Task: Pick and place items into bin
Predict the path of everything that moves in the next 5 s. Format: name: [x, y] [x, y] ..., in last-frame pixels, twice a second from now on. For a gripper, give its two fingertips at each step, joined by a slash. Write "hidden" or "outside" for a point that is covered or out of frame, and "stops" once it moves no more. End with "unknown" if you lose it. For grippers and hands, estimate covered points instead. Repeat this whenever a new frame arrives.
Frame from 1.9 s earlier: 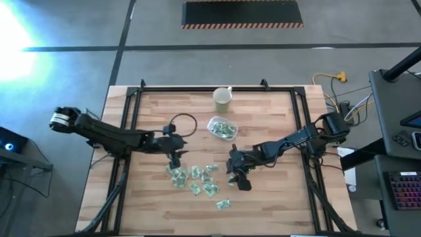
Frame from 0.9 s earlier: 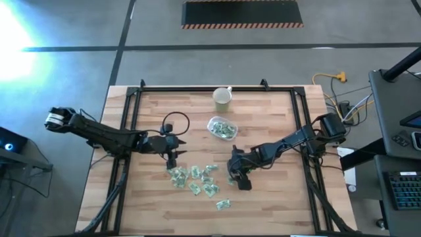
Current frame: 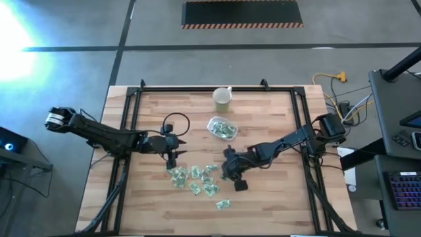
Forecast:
green candy packet: [226, 176] [223, 151] [219, 126] stops
green candy packet: [184, 172] [184, 172] [184, 172] [184, 172] [184, 172] [184, 172] [184, 172] [185, 172] [186, 170] [191, 159] [207, 130]
robot's left gripper: [186, 143]/[187, 150] [186, 143]/[187, 150] [185, 143]/[186, 150] [185, 143]/[186, 150] [185, 144]/[186, 151] [184, 161]/[183, 168] [183, 166]/[182, 172] [184, 165]/[183, 171] [184, 166]/[184, 167] [193, 155]/[193, 155] [207, 127]/[207, 128]
robot's right gripper: [224, 177]/[223, 176] [215, 141]/[215, 140] [224, 125]/[224, 125] [225, 126]/[226, 124] [227, 127]/[229, 123] [229, 158]/[229, 154] [232, 167]/[232, 164] stops

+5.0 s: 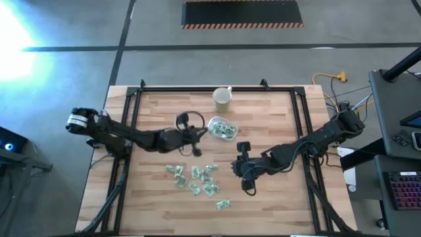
green candy packet: [207, 130] [215, 116] [219, 122] [223, 127] stops
green candy packet: [212, 168] [212, 168] [212, 168] [212, 168] [212, 168] [212, 168] [212, 168] [212, 168] [212, 168] [212, 163] [217, 138]
robot's left gripper: [207, 127]/[207, 128] [214, 114]/[214, 114] [221, 120]/[221, 120] [219, 117]/[221, 122] [210, 132]/[212, 140] [199, 147]/[199, 154] [196, 149]/[196, 156] [196, 149]/[196, 156] [196, 149]/[196, 156] [195, 149]/[195, 156] [188, 155]/[188, 163]
robot's right gripper: [232, 166]/[232, 164] [232, 165]/[232, 163] [232, 165]/[232, 163] [232, 165]/[232, 163] [231, 168]/[231, 166] [221, 179]/[221, 176] [217, 170]/[216, 167] [216, 169]/[216, 162] [215, 169]/[215, 163] [215, 164]/[215, 164] [219, 139]/[219, 139]

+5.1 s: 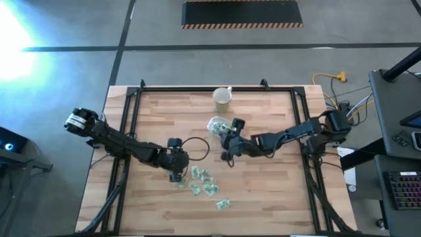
green candy packet: hidden hidden hidden hidden hidden hidden hidden [212, 137] [216, 131] [220, 126] [222, 126]
robot's left gripper: [188, 157]/[188, 164] [188, 157]/[188, 165] [188, 159]/[187, 166] [180, 170]/[179, 177] [181, 170]/[180, 178] [180, 171]/[180, 175] [184, 170]/[184, 170] [207, 146]/[207, 146] [215, 124]/[215, 124] [219, 126]/[219, 126] [217, 123]/[217, 126]
robot's right gripper: [220, 133]/[220, 133] [225, 125]/[225, 125] [224, 129]/[226, 124] [226, 144]/[227, 138] [228, 160]/[228, 155] stops

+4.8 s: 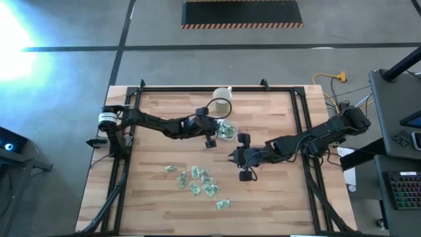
green candy packet: [170, 169] [170, 169] [170, 169] [170, 169] hidden hidden hidden hidden [213, 122] [220, 124] [220, 125]
robot's left gripper: [219, 125]/[219, 125] [215, 121]/[216, 127] [196, 143]/[197, 149] [178, 159]/[179, 165] [173, 161]/[173, 167] [172, 164]/[172, 170] [172, 167]/[172, 167] [197, 137]/[197, 137] [214, 118]/[214, 118] [219, 123]/[219, 123] [216, 120]/[218, 126]
robot's right gripper: [229, 159]/[229, 156] [229, 160]/[229, 157] [228, 164]/[228, 161] [225, 168]/[225, 165] stops

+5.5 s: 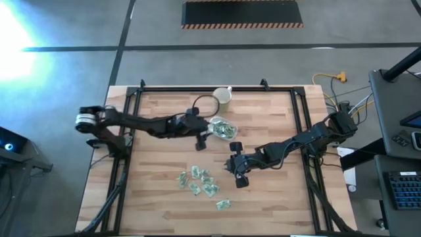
green candy packet: [223, 205] [223, 205] [223, 205] [223, 205] [223, 204] [222, 204] [223, 198] [222, 171] [226, 137] [225, 129] [224, 126]
robot's left gripper: [210, 123]/[212, 131] [193, 153]/[192, 162] [189, 159]/[188, 168] stops
robot's right gripper: [225, 168]/[225, 165] [221, 183]/[220, 180] [226, 201]/[225, 199] [227, 204]/[226, 200] [228, 206]/[225, 199] [227, 203]/[226, 198] [226, 200]/[226, 199] [226, 169]/[226, 169] [230, 135]/[230, 135] [231, 127]/[231, 127] [231, 128]/[232, 127]

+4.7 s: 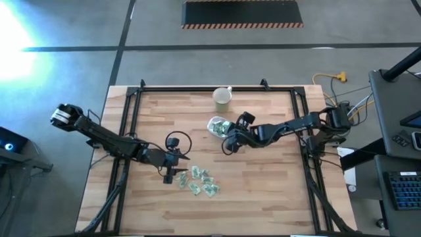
robot's left gripper: [190, 159]/[189, 168] [190, 159]/[189, 168] [189, 161]/[188, 170] [186, 174]/[184, 182] [183, 175]/[182, 184] [182, 175]/[180, 183] [181, 175]/[180, 182] [181, 175]/[181, 180] [182, 173]/[182, 178] [183, 175]/[182, 180] [184, 178]/[183, 183]
robot's right gripper: [232, 127]/[232, 127] [231, 129]/[232, 126] [229, 133]/[231, 128] [230, 160]/[231, 155] [231, 161]/[231, 157] stops

